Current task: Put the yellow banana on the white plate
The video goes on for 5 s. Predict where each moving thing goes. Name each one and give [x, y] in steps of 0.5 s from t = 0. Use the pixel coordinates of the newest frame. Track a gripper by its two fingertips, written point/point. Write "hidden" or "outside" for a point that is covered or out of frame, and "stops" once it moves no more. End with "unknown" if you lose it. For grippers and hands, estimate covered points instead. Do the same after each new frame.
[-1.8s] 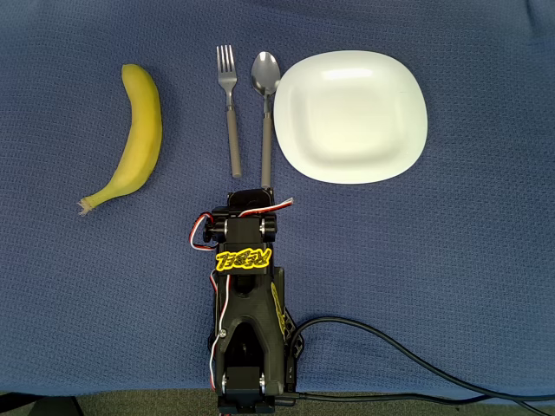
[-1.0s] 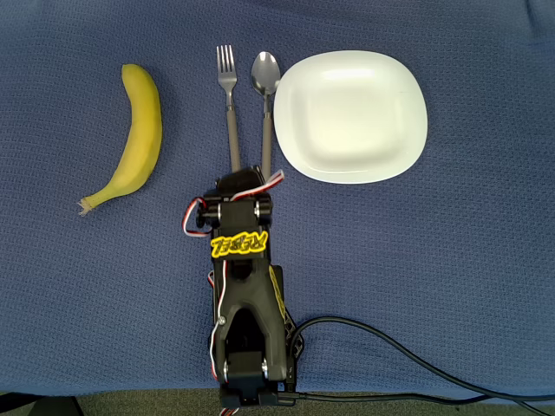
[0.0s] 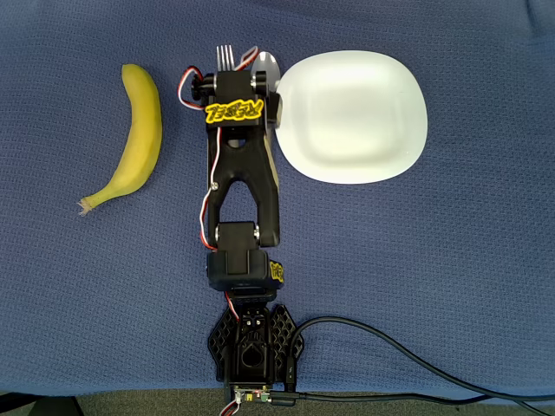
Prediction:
black robot gripper: [233, 135]/[245, 133] [206, 122]/[227, 119] [160, 121]/[194, 114] [133, 131]/[178, 120] [132, 131]/[178, 121] [131, 132]/[179, 122] [130, 133]/[179, 124] [127, 136]/[174, 126] [126, 137]/[171, 127] [129, 137]/[170, 127] [134, 136]/[169, 127]

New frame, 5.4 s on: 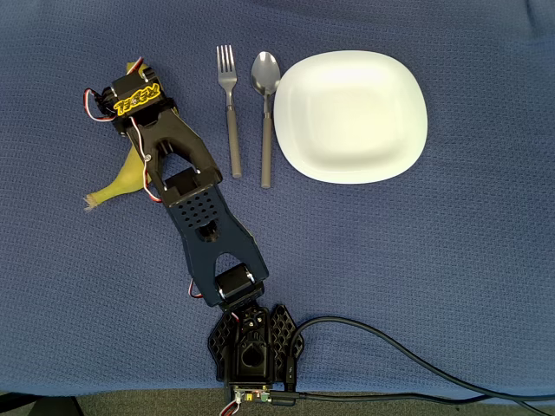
yellow banana: [145, 139] [150, 137] [140, 125] [187, 111] [249, 95] [301, 93] [339, 92] [360, 103] [382, 114] [375, 120] [369, 126]
black robot gripper: [137, 135]/[169, 127] [139, 133]/[172, 125] [132, 125]/[166, 117] [178, 113]/[213, 108] [238, 96]/[273, 99] [288, 91]/[321, 102] [323, 94]/[354, 109] [345, 101]/[374, 118] [368, 107]/[395, 128] [362, 111]/[388, 132] [356, 115]/[382, 136]

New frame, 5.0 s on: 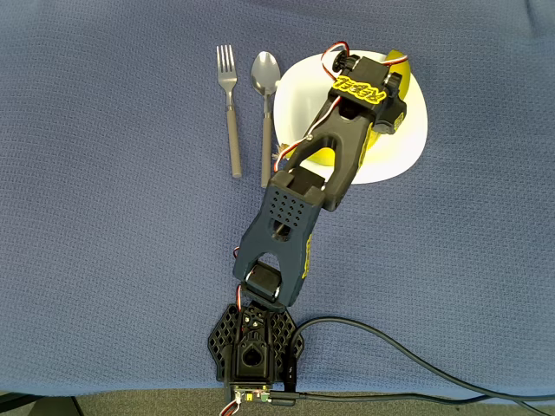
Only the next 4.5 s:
black robot gripper: [356, 115]/[382, 136] [358, 118]/[384, 139] [355, 116]/[384, 140] [350, 117]/[383, 144] [347, 120]/[380, 149] [321, 129]/[351, 151] [272, 154]/[296, 164] [238, 187]/[256, 187] [238, 209]/[248, 207] [238, 220]/[248, 218]

